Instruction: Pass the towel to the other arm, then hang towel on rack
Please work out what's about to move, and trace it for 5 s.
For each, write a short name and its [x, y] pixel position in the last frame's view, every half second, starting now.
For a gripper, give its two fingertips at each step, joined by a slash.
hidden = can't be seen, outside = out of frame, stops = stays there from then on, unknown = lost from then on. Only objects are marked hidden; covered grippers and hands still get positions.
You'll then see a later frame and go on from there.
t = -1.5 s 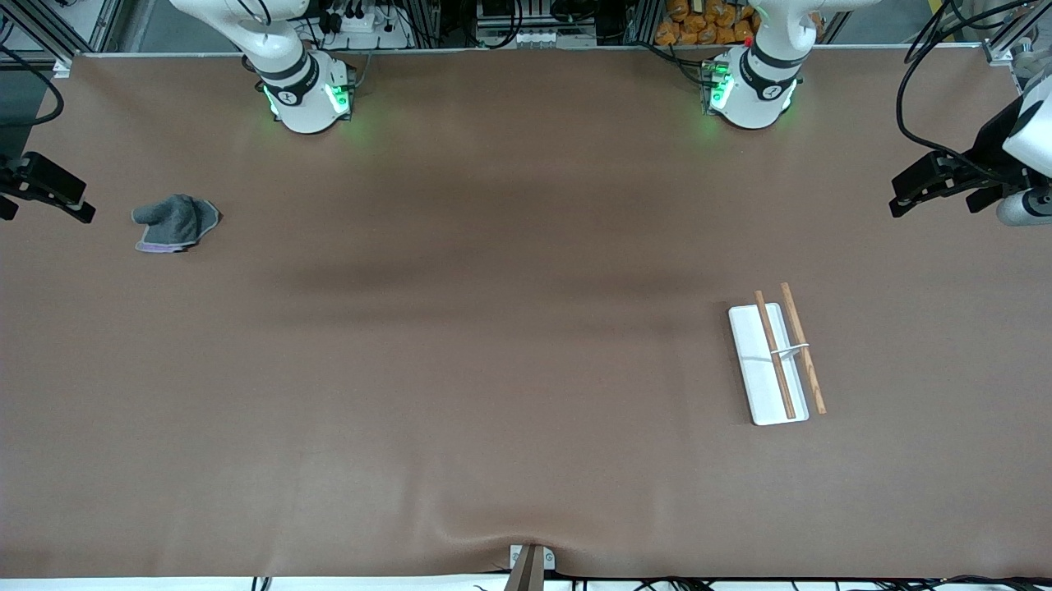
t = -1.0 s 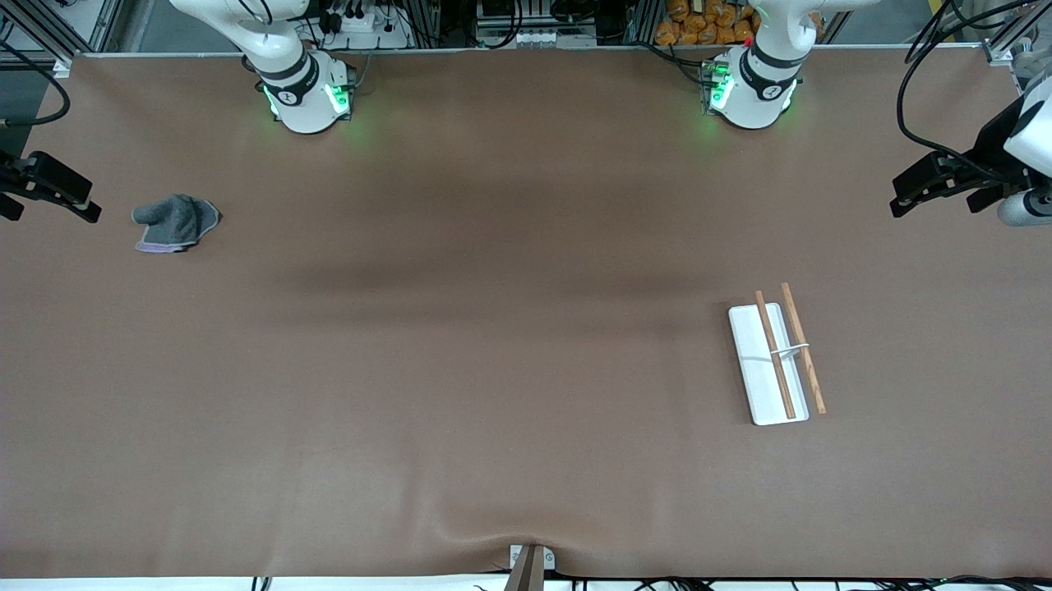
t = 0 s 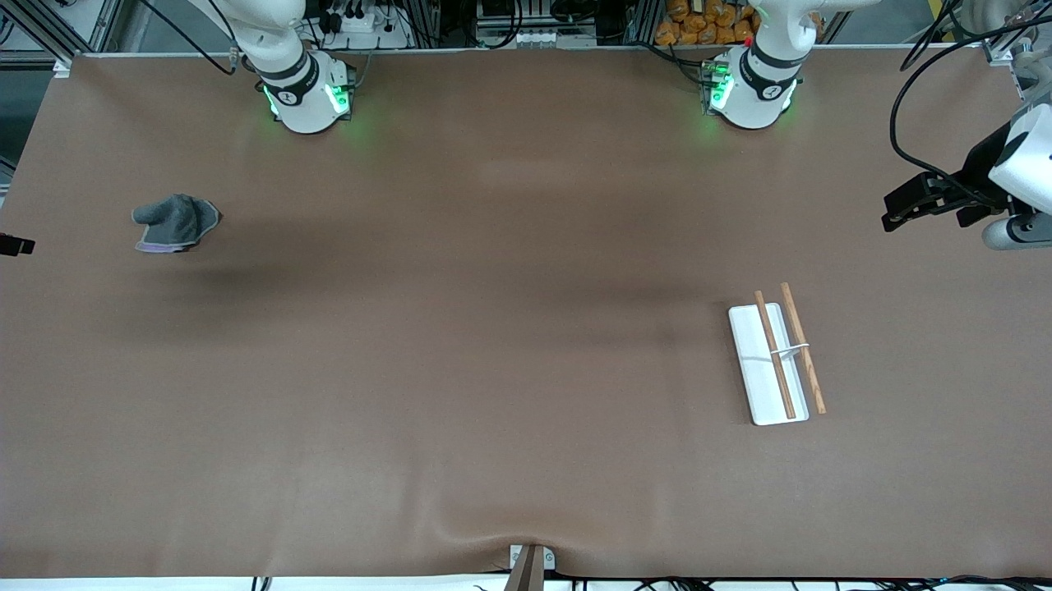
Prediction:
grey towel: [176, 223] [176, 223] [176, 223] [176, 223] [176, 223] [176, 223] [138, 236] [188, 243] [280, 267] [372, 297] [443, 305]
robot's right gripper: outside/[28, 246] outside/[27, 233] [46, 212]/[76, 234] [89, 207]/[112, 228] [133, 207]/[150, 224] [145, 213]/[148, 216] [99, 219]/[100, 219] [136, 229]/[137, 230] [239, 247]/[239, 248] [342, 272]/[343, 273] [441, 282]/[442, 283]

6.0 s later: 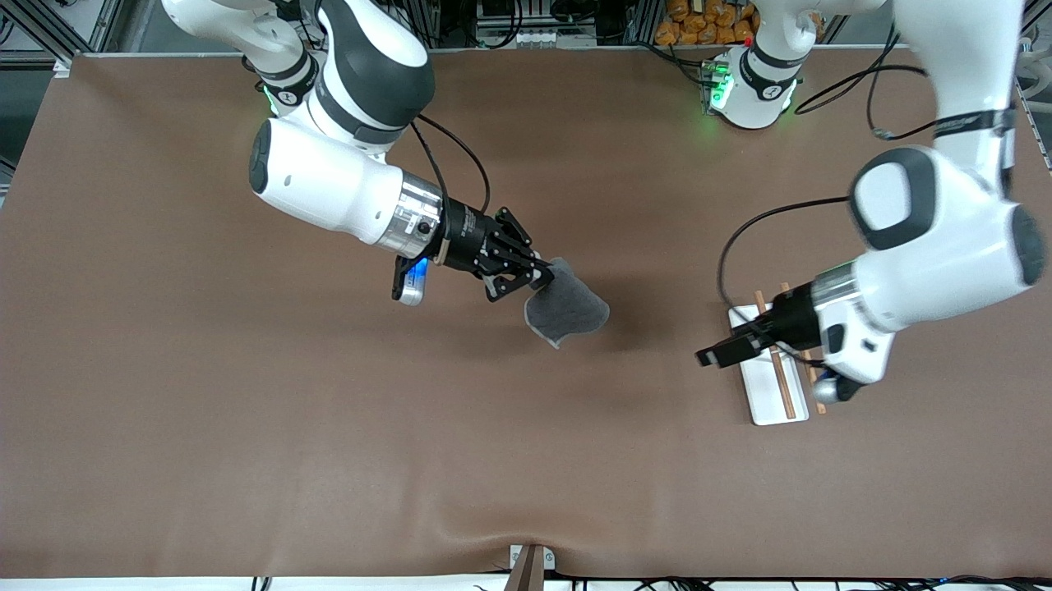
grey towel: [565, 305] [583, 311] [587, 315] [584, 312] [593, 314] [708, 341] [755, 337] [786, 335] [790, 335] [792, 335] [781, 335]
robot's left gripper: [705, 356]/[737, 334] [652, 357]/[682, 329] [617, 342]/[643, 306] [610, 329]/[624, 311] [625, 326]/[626, 325] [693, 334]/[694, 333] [791, 329]/[792, 329] [835, 324]/[836, 324] [838, 330]/[840, 330] [854, 334]/[856, 333] [853, 338]/[880, 331]
robot's right gripper: [554, 274]/[554, 275] [578, 281]/[578, 282] [583, 286]/[583, 287] [582, 287]/[582, 288] [577, 291]/[577, 293] [553, 280]/[553, 321] [435, 291]/[442, 347] [252, 302]/[281, 343] [120, 276]/[169, 293] [83, 246]/[139, 262] [48, 242]/[113, 256]

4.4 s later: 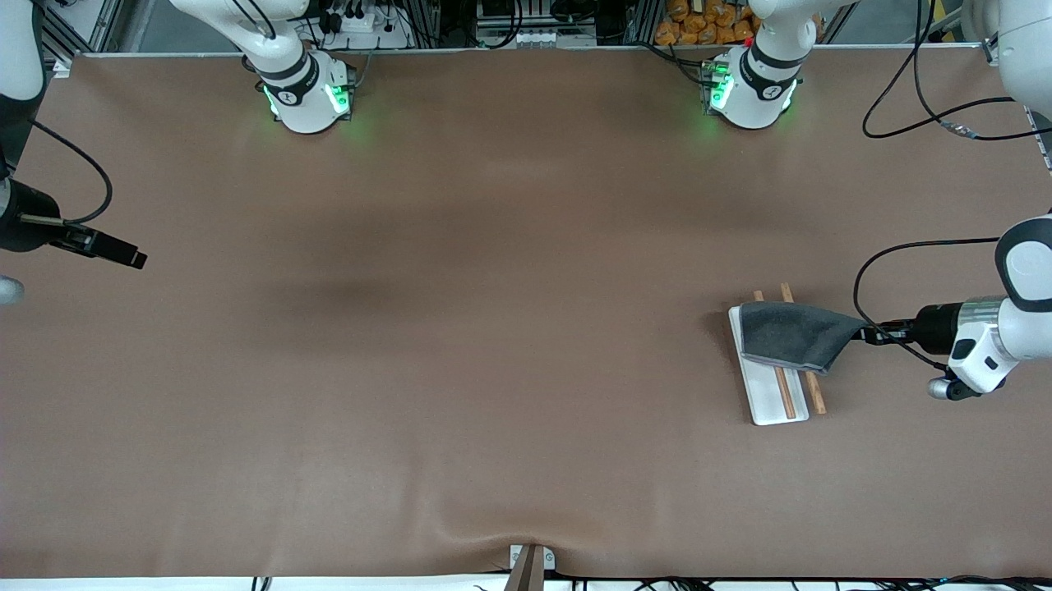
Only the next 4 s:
robot's left gripper: [852, 334]/[853, 333] [851, 337]/[874, 331] [868, 329]/[905, 323] [886, 298]/[937, 293] [882, 280]/[946, 276] [883, 272]/[953, 269] [885, 249]/[958, 240] [901, 223]/[971, 211] [886, 205]/[955, 195]
robot's right gripper: [86, 245]/[140, 262] [55, 246]/[117, 262] [42, 235]/[110, 245] [37, 229]/[105, 239] [24, 213]/[94, 223] [15, 211]/[86, 222] stops

